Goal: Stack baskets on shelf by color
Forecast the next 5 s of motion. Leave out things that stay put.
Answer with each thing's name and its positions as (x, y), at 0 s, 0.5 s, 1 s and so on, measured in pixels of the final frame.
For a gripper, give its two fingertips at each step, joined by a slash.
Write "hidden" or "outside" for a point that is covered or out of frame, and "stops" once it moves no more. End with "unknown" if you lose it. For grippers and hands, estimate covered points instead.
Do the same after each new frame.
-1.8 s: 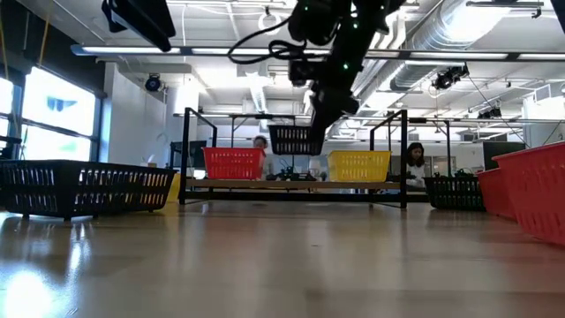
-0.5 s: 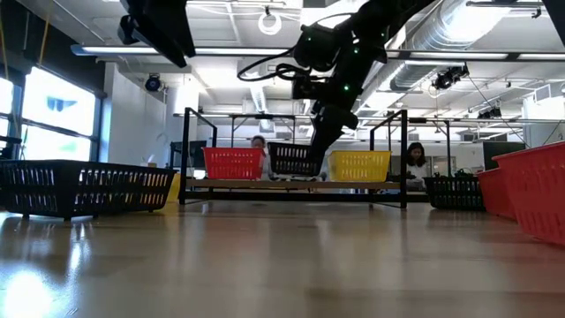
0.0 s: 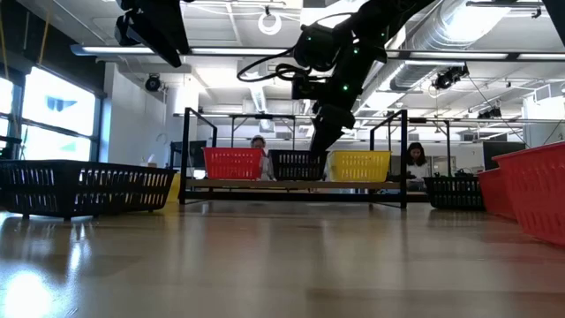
yellow plastic basket: hidden hidden hidden hidden hidden hidden hidden hidden (41, 65) (125, 55) (209, 72)
left gripper: (177, 67)/(187, 54) (149, 68)/(159, 54) (76, 70)/(87, 57) outside outside outside outside outside outside (119, 64)/(132, 55) (170, 81)/(181, 75)
right gripper: (308, 158)/(313, 159) (305, 154)/(310, 154) (296, 128)/(301, 130) (295, 121)/(299, 123) (293, 117)/(297, 119) (295, 110)/(300, 113) (310, 98)/(316, 101) (322, 70)/(330, 74) (326, 25)/(334, 30) outside outside

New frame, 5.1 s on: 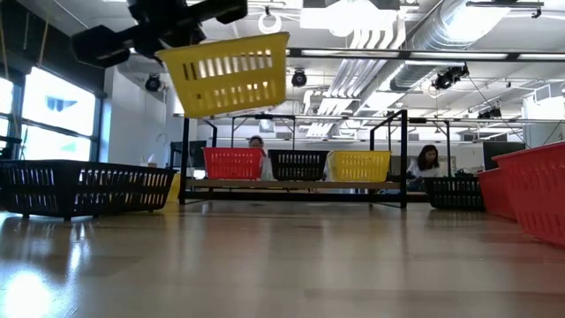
yellow plastic basket: (227, 75) (250, 79) (267, 79) (284, 87) (309, 101) (344, 96) (365, 69) (367, 24) (353, 50) (345, 80) (347, 102)
left gripper: (187, 87)/(198, 81) (206, 99)/(214, 94) (223, 98)/(231, 93) (231, 99)/(242, 91) (228, 105)/(245, 94) (232, 112)/(249, 102) (241, 114)/(255, 105) (261, 105)/(274, 92) stops
right gripper: outside (256, 38)/(262, 44) (274, 53)/(281, 60) (291, 64)/(298, 71) (313, 69)/(320, 75) (343, 63)/(349, 69) (360, 40)/(366, 46) (365, 7)/(370, 11) (353, 34)/(358, 39) (347, 68)/(352, 72) (351, 93)/(355, 96)

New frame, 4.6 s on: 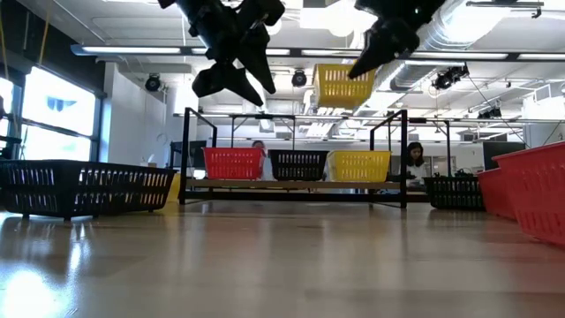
yellow plastic basket: (343, 86) (348, 106) (352, 127) (356, 143) (359, 149) (359, 163) stops
black plastic basket: (85, 188) (85, 188) (85, 188) (85, 188) (85, 188) (85, 188) (85, 188) (85, 188) (85, 188) (96, 175) (126, 143)
left gripper: (261, 105)/(274, 93) (261, 105)/(274, 93) (261, 106)/(274, 93) (261, 106)/(274, 94) (261, 106)/(274, 94) (250, 105)/(263, 93) (200, 95)/(208, 85) (109, 96)/(127, 93) (18, 130)/(45, 133) (36, 153)/(47, 150) (79, 117)/(88, 113)
right gripper: (347, 75)/(351, 79) (352, 97)/(356, 101) (356, 119)/(361, 123) (359, 132)/(364, 136) (358, 131)/(364, 136) (358, 122)/(364, 125) (360, 99)/(365, 103) (362, 78)/(366, 85) (364, 61)/(369, 72) (368, 50)/(373, 63) (368, 48)/(373, 60)

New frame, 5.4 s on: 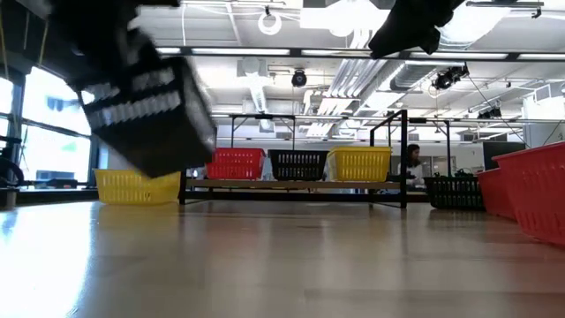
black plastic basket: (149, 117) (243, 59) (278, 56) (283, 74) (294, 113) (290, 129) (287, 132) (286, 132) (288, 134) (292, 151) (295, 162)
left gripper: (113, 88)/(121, 83) (235, 40)/(240, 36) (280, 43)/(284, 40) (287, 66)/(291, 63) (294, 110)/(298, 106) (290, 128)/(295, 125) (286, 131)/(290, 128) (285, 131)/(289, 129) (286, 131)/(291, 129) (289, 133)/(294, 130) (292, 123)/(297, 120)
right gripper: (368, 46)/(373, 58) (366, 51)/(373, 60) (366, 58)/(376, 64) (365, 71)/(374, 76) (369, 79)/(379, 84) (371, 81)/(380, 86) stops

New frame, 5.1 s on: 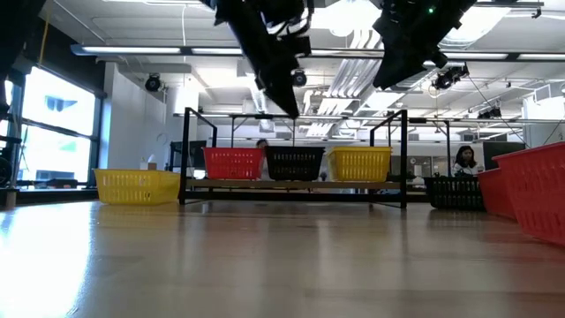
red plastic basket: (531, 194) (531, 194) (531, 194) (531, 194) (531, 194) (531, 194) (531, 194) (518, 191) (461, 132) (406, 102) (354, 84)
left gripper: (293, 118)/(298, 115) (280, 85)/(286, 77) (255, 78)/(260, 67) (257, 53)/(260, 39) (255, 44)/(259, 30) (256, 46)/(259, 32) (257, 48)/(260, 34) (257, 48)/(260, 34) (261, 33)/(264, 17) (264, 32)/(267, 18) (265, 35)/(270, 25)
right gripper: (373, 84)/(382, 89) (373, 82)/(382, 92) (426, 89)/(441, 101) (509, 105)/(530, 110) (561, 128)/(563, 124) outside outside outside (493, 104)/(503, 106) (448, 91)/(458, 93) (391, 75)/(400, 77)

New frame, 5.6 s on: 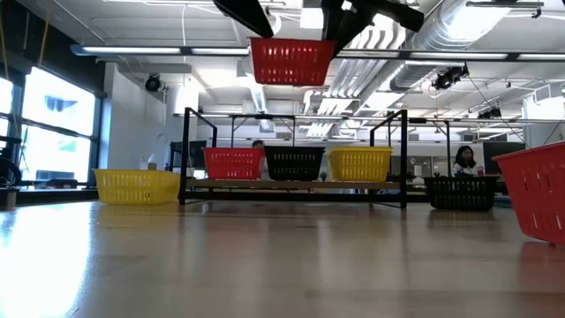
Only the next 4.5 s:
red plastic basket: (291, 61) (285, 50) (275, 39) (287, 53) (279, 79) (261, 94) (245, 119) (237, 125) (237, 131) (236, 133)
left gripper: (267, 39)/(273, 34) (260, 44)/(266, 35) (261, 42)/(267, 37) (261, 50)/(267, 46) (250, 74)/(254, 70) (237, 88)/(242, 85) (223, 114)/(229, 111) (215, 119)/(221, 116) (215, 124)/(220, 121) (215, 126)/(220, 124)
right gripper: (324, 55)/(332, 58) (321, 39)/(329, 41) (313, 19)/(321, 23) (314, 27)/(330, 34) (334, 0)/(348, 8) outside outside outside outside outside

